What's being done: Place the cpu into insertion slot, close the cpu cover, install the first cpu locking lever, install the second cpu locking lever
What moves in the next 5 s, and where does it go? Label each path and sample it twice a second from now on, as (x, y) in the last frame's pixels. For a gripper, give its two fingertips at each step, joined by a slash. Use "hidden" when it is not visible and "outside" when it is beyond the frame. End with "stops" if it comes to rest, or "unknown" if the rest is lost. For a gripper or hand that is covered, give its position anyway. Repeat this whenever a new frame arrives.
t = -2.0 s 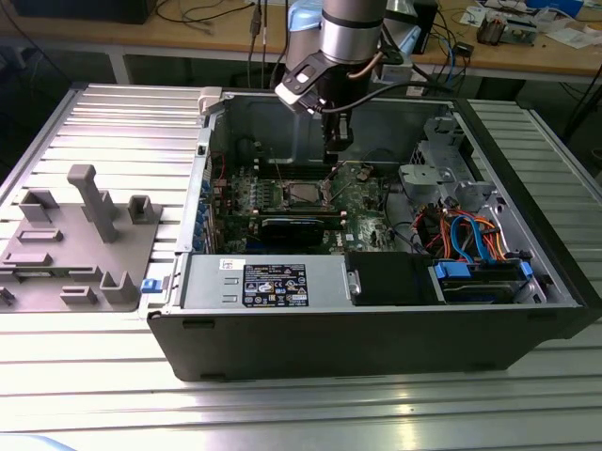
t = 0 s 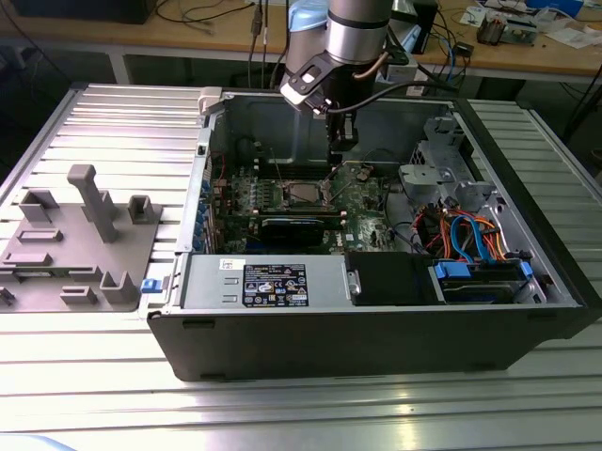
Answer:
gripper: (334, 163)/(334, 163) (335, 163)/(335, 163) (341, 163)/(341, 163) (344, 163)/(343, 163) (345, 163)/(345, 163) (346, 163)/(346, 163) (348, 163)/(348, 163) (351, 164)/(351, 164) (354, 164)/(354, 164) stops

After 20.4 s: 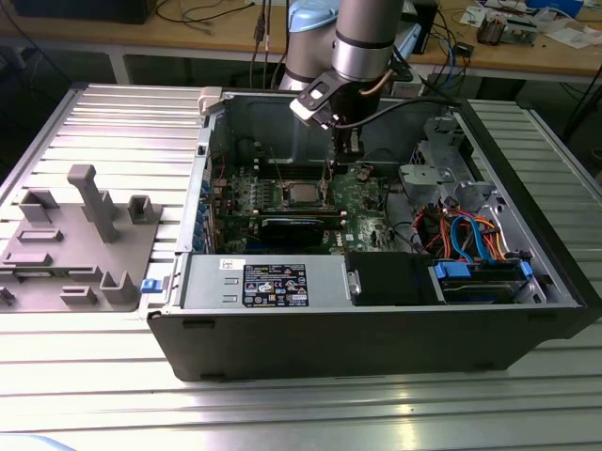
metal CPU socket cover: (325, 179) (304, 189) stops

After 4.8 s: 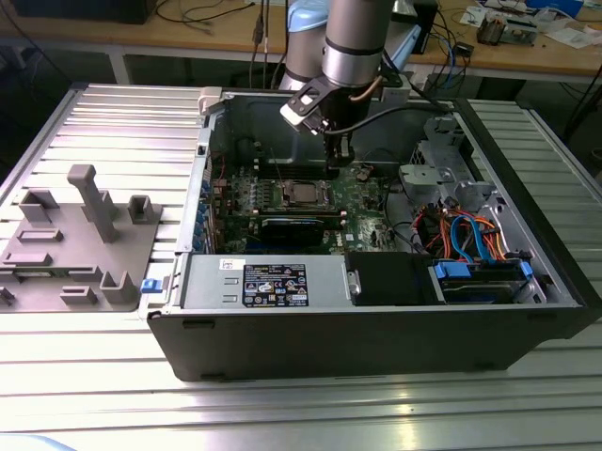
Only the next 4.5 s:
gripper: (331, 177)/(331, 177) (325, 177)/(325, 177) (317, 180)/(317, 180) (307, 183)/(307, 183) (300, 184)/(300, 184) (298, 186)/(298, 186) (294, 189)/(294, 189) (293, 192)/(293, 192) stops

